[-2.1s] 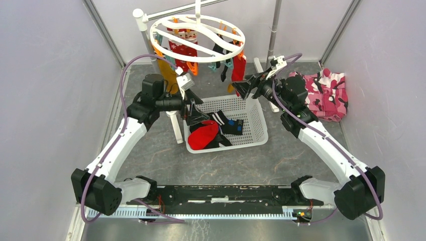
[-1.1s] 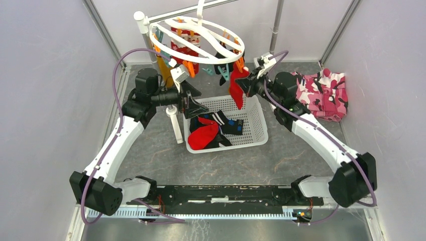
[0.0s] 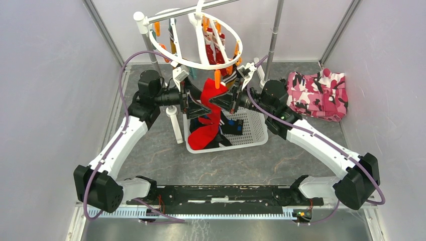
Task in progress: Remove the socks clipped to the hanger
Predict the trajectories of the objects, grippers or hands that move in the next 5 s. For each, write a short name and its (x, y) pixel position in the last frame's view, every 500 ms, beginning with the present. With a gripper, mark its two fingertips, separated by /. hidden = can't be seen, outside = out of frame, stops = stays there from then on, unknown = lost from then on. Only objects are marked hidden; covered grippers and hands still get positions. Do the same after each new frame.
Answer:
plain red sock: (212, 102) (210, 101) (209, 101) (211, 102) (209, 108) (205, 126) (206, 128) stops
mustard sock with striped cuff: (232, 75) (231, 75) (231, 77) (231, 78) (231, 79) (229, 82) (231, 82) (232, 80) (231, 82) (232, 95) (222, 108)
black sock: (235, 66) (236, 66) (237, 67) (238, 67) (238, 67) (240, 68) (242, 71) (242, 70) (244, 65) (245, 64) (243, 73)
red Christmas sock: (211, 45) (212, 49) (210, 46) (211, 47) (213, 46) (208, 48) (205, 50) (200, 49) (198, 49) (195, 51) (209, 54)
red Christmas sock: (218, 44) (217, 47) (216, 45) (217, 46) (218, 45) (214, 48) (213, 50) (208, 49) (206, 51) (204, 52) (216, 55)
mustard sock with striped cuff: (174, 45) (176, 46) (174, 48) (178, 48) (178, 49) (176, 54) (174, 58) (173, 59) (173, 66) (174, 69) (177, 62)
robot's left gripper: (208, 98)/(212, 110) (210, 107)/(210, 107) (210, 107)/(210, 107) (210, 109)/(210, 109) (208, 111)/(208, 111) (201, 110)/(208, 122) (200, 111)/(207, 124) (205, 122)/(208, 135) (206, 121)/(206, 139) (208, 111)/(211, 131) (208, 109)/(213, 128)
robot's right gripper: (209, 100)/(209, 100) (206, 102)/(210, 95) (207, 81)/(213, 74) (208, 71)/(209, 70) (207, 74)/(211, 70) (208, 80)/(216, 74) (225, 93)/(239, 88) (223, 94)/(238, 91) (229, 85)/(229, 85) (226, 97)/(226, 97) (214, 112)/(214, 112)

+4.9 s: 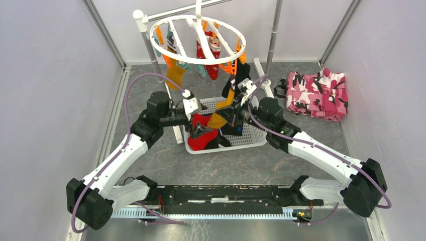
mustard sock with striped cuff: (223, 108) (214, 107) (210, 108) (212, 116) (212, 116) (215, 113) (218, 110) (218, 110) (214, 108) (206, 104) (203, 108)
red Christmas sock: (206, 54) (219, 52) (213, 51) (216, 50) stops
red Christmas sock: (213, 55) (225, 51) stops
mustard sock with striped cuff: (174, 65) (184, 52) (177, 58) (184, 53) stops
robot's left gripper: (208, 109)/(213, 128) (207, 109)/(212, 125) (208, 117)/(208, 117) (213, 129)/(213, 129) (211, 127)/(212, 131) (206, 111)/(213, 128) (206, 102)/(215, 118) (206, 100)/(215, 115) (208, 98)/(217, 115) (210, 103)/(211, 104) (210, 105)/(211, 105)
robot's right gripper: (216, 111)/(216, 111) (203, 115)/(203, 114) (212, 107)/(221, 100) (220, 94)/(226, 85) (222, 92)/(223, 90) (215, 93)/(215, 93) (226, 98)/(239, 91) (223, 102)/(224, 101) (210, 103)/(210, 103) (205, 106)/(209, 103) (215, 84)/(223, 79)

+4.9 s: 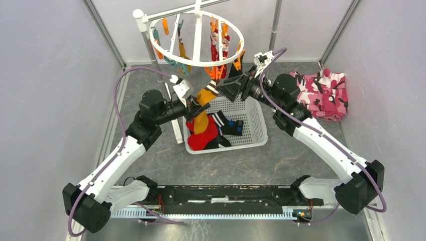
mustard sock with striped cuff: (203, 107) (205, 110) (207, 110) (208, 111) (207, 118) (206, 121) (207, 128) stops
black sock: (232, 79) (230, 83) (229, 83) (229, 82) (229, 82) (228, 82) (236, 78) (235, 75) (232, 86) (225, 92) (218, 96)
black sock: (238, 71) (235, 76) (234, 77) (234, 77) (233, 78) (234, 77) (241, 74) (244, 71) (236, 77) (239, 73) (235, 76)
red Christmas sock: (216, 50) (216, 48) (215, 47) (215, 47) (215, 47) (216, 48) (208, 49) (202, 50) (199, 52) (223, 51) (226, 53)
red Christmas sock: (224, 50) (224, 48) (223, 47) (223, 47) (223, 47) (224, 48) (217, 51) (213, 50) (207, 52) (227, 49) (232, 49)
mustard sock with striped cuff: (184, 53) (184, 53) (184, 52) (184, 51) (184, 54) (185, 52) (178, 60) (175, 59) (172, 65) (187, 56) (193, 50)
robot's left gripper: (210, 104)/(210, 104) (212, 111)/(212, 111) (215, 112)/(215, 112) (215, 113)/(215, 113) (215, 114)/(215, 114) (206, 105)/(217, 118) (205, 105)/(217, 119) (203, 106)/(214, 119) (205, 105)/(215, 118) (210, 98)/(219, 112) (213, 102)/(219, 117)
robot's right gripper: (216, 86)/(224, 81) (214, 73)/(224, 69) (211, 69)/(223, 65) (214, 67)/(225, 64) (219, 65)/(221, 64) (216, 80)/(233, 75) (242, 81)/(258, 77) (240, 77)/(240, 77) (232, 92)/(232, 92) (218, 101)/(218, 101) (206, 110)/(206, 110)

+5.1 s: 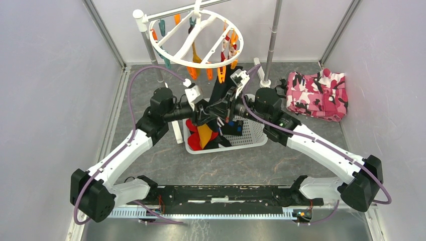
black sock: (216, 97) (210, 98) (209, 99) (208, 104) (208, 112) (212, 112) (217, 114) (231, 122) (238, 127) stops
black sock: (234, 77) (237, 79) (236, 82) (236, 81) (235, 76) (234, 71) (233, 68) (239, 77) (239, 87) (222, 101) (219, 107)
red Christmas sock: (226, 53) (226, 51) (226, 51) (225, 47) (221, 47) (216, 47) (213, 48) (217, 52) (225, 59) (236, 69) (233, 74)
red Christmas sock: (232, 49) (232, 48) (232, 48) (231, 45) (227, 46) (223, 47) (220, 49) (225, 53) (230, 58) (239, 61) (238, 64)
mustard sock with striped cuff: (195, 49) (193, 45) (194, 46) (193, 42) (190, 45) (186, 49) (182, 54) (185, 58) (193, 55) (210, 44) (214, 49)
robot's left gripper: (214, 106)/(217, 114) (211, 104)/(211, 104) (210, 104)/(210, 104) (208, 108)/(208, 108) (208, 110)/(208, 110) (212, 107)/(212, 107) (220, 112)/(220, 112) (238, 103)/(242, 120) (227, 108)/(234, 126) (215, 104)/(226, 122) (205, 103)/(215, 118)
robot's right gripper: (206, 108)/(206, 108) (218, 88)/(230, 82) (218, 76)/(229, 72) (217, 71)/(220, 70) (216, 75)/(228, 71) (246, 79)/(263, 73) (230, 66)/(235, 60) (240, 66)/(240, 66) (238, 82)/(238, 82) (219, 100)/(219, 100) (214, 108)/(214, 108)

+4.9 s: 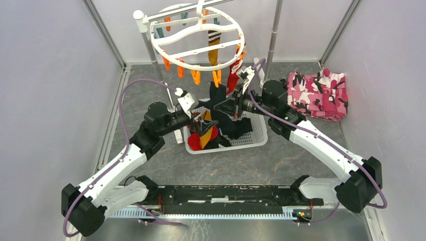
black sock: (219, 107) (217, 108) (215, 108) (213, 107) (213, 108) (212, 109) (215, 113) (227, 128) stops
red Christmas sock: (233, 74) (234, 73) (235, 72) (234, 74) (234, 75) (234, 75) (232, 76) (232, 76) (238, 67) (234, 69) (237, 63)
robot's left gripper: (207, 103)/(217, 119) (209, 107)/(213, 123) (212, 113)/(212, 113) (212, 114)/(212, 114) (212, 114)/(212, 114) (212, 115)/(212, 115) (217, 119)/(217, 119) (224, 113)/(230, 127) (214, 102)/(223, 115) (212, 100)/(221, 113) (210, 101)/(219, 114)
robot's right gripper: (214, 107)/(214, 107) (212, 109)/(212, 109) (209, 107)/(214, 100) (204, 80)/(214, 70) (206, 83)/(214, 76) (208, 76)/(209, 75) (208, 75)/(208, 75) (207, 76)/(207, 76) (226, 91)/(239, 82) (229, 81)/(243, 73) (235, 65)/(235, 65)

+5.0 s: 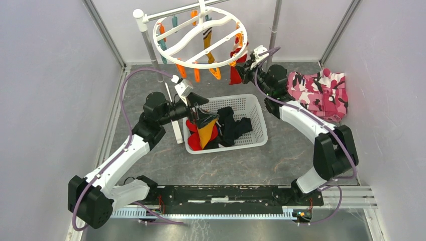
red Christmas sock: (237, 63) (231, 63) (232, 58) (244, 58) (254, 72) (238, 91) (220, 104) (215, 106) (211, 109) (209, 113) (208, 116)
red Christmas sock: (236, 61) (230, 56) (229, 52) (226, 49) (240, 66) (246, 74) (236, 79) (234, 80) (232, 80) (227, 84) (224, 89)
mustard sock with striped cuff: (208, 48) (200, 52) (198, 48) (196, 57) (216, 54) (233, 49) (228, 59) (232, 60) (237, 60) (239, 69) (235, 69)
robot's left gripper: (210, 101)/(219, 114) (208, 101)/(217, 114) (204, 98)/(213, 112) (203, 99)/(212, 112) (203, 104)/(211, 117) (209, 109)/(214, 123) (213, 105)/(218, 121) (212, 100)/(220, 117) (216, 113)/(216, 113) (217, 128)/(217, 128) (213, 120)/(215, 136)
robot's right gripper: (235, 65)/(235, 65) (235, 68)/(250, 59) (232, 56)/(232, 55) (247, 54)/(247, 54) (260, 68)/(260, 68) (233, 89)/(233, 89) (217, 100)/(217, 100) (207, 105)/(208, 104) (207, 109)/(216, 101) (212, 106)/(219, 99) (211, 100)/(211, 100)

